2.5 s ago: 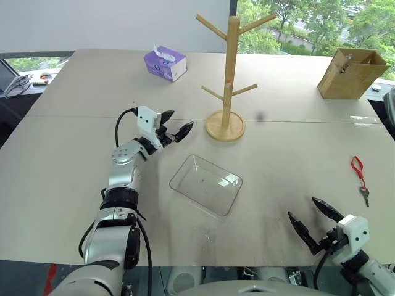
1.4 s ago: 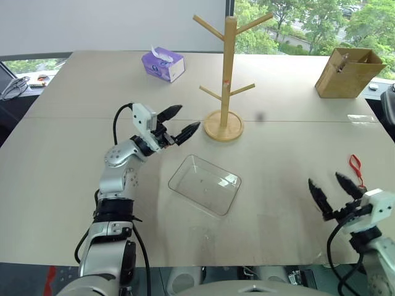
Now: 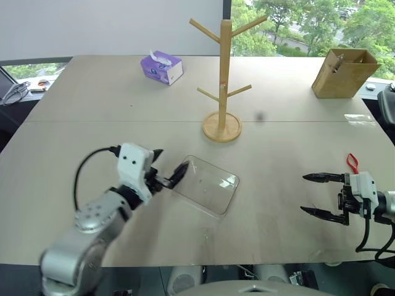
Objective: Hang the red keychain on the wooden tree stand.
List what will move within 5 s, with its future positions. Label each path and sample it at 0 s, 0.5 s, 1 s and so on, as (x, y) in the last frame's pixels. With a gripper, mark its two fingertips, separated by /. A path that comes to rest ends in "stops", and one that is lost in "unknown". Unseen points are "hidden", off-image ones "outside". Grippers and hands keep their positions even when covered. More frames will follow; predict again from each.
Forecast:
clear plastic tray: (204, 186) (204, 186) (204, 186) (203, 187) (202, 187) (196, 175) (163, 141) (106, 112) (72, 118) (81, 129) (81, 129)
left gripper: (164, 149)/(189, 161) (161, 152)/(186, 164) (167, 155)/(190, 169) (175, 156)/(193, 168) (182, 162)/(186, 165) (175, 152)/(179, 154) (137, 129)/(140, 130) (72, 115)/(75, 116) (35, 126)/(44, 125) (27, 119)/(58, 108) (110, 123)/(137, 127)
right gripper: (300, 207)/(302, 177) (296, 207)/(299, 177) (293, 209)/(296, 178) (292, 210)/(295, 178) (291, 211)/(296, 180) (292, 211)/(297, 180) (292, 209)/(297, 178) (291, 206)/(297, 176) (291, 204)/(297, 174) (291, 200)/(298, 171) (300, 172)/(315, 154)

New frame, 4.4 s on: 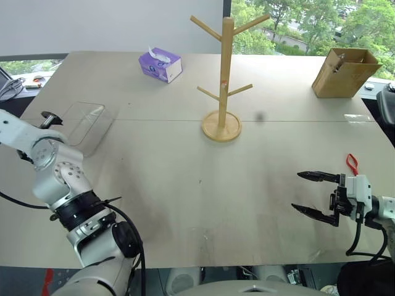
clear plastic tray: (81, 129) (81, 129) (81, 130) (79, 132) (79, 132) (79, 133) (78, 133) (77, 133) (76, 132) stops
red keychain with key: (357, 177) (357, 177) (357, 177) (356, 175) (355, 174) (348, 169) (341, 163) (303, 131) (257, 105) (234, 98) (229, 97)
left gripper: (14, 125)/(43, 113) (88, 112)/(119, 109) (197, 167)/(209, 197) (215, 189)/(219, 225) (221, 190)/(225, 226) (219, 185)/(225, 221) (218, 180)/(225, 215) (209, 151)/(222, 181) (198, 118)/(218, 142) (192, 102)/(215, 124) (190, 101)/(213, 123)
right gripper: (291, 203)/(297, 174) (295, 180)/(308, 158) (322, 140)/(346, 138) (340, 161)/(363, 167) (342, 164)/(362, 168) (339, 161)/(351, 163) (335, 159)/(340, 157) (300, 129)/(304, 126) (256, 103)/(259, 99) (233, 91)/(236, 86) (226, 91)/(229, 86)

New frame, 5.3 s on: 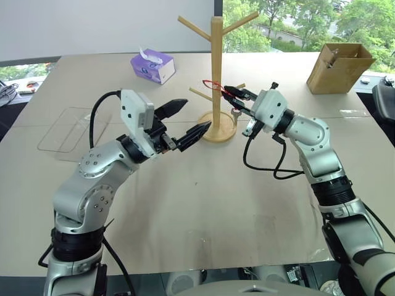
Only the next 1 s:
red keychain with key: (225, 97) (225, 94) (210, 96)
right gripper: (222, 91)/(224, 86) (223, 91)/(226, 86) (222, 98)/(237, 76)

